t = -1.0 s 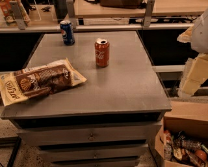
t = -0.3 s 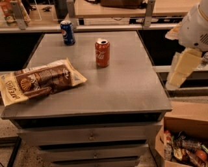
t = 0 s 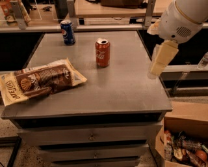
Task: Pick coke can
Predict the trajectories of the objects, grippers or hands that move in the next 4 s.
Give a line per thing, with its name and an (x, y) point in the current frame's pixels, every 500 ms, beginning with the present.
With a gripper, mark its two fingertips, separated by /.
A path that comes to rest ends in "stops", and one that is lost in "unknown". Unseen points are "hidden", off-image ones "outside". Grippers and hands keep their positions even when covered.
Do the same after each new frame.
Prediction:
red coke can: (102, 53) (102, 53) (102, 53) (102, 53) (102, 53) (102, 53) (103, 53) (104, 45) (104, 36)
robot gripper: (151, 76)/(148, 32) (128, 65)/(127, 28) (113, 58)/(114, 25) (105, 58)/(108, 28) (99, 59)/(103, 29) (98, 58)/(99, 36) (97, 55)/(98, 40) (98, 47)/(98, 31) (98, 38)/(98, 22)

